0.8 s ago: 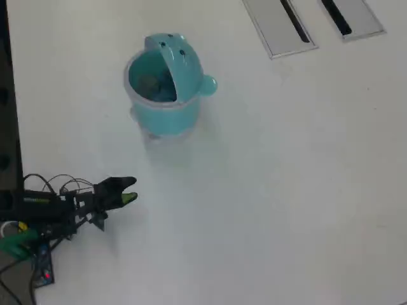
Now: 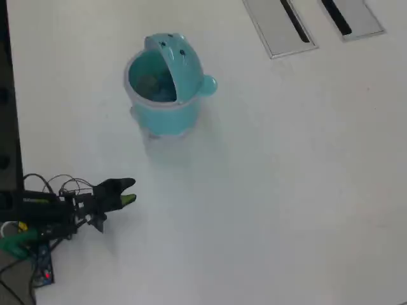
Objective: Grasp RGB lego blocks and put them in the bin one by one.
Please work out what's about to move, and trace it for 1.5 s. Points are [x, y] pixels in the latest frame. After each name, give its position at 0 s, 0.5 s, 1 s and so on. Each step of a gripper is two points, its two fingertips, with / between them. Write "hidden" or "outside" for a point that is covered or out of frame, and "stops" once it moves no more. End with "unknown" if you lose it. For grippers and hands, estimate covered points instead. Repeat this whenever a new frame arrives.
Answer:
gripper: [136, 182]/[135, 193] [136, 192]/[131, 202] [134, 198]/[126, 207] [133, 197]/[125, 206]

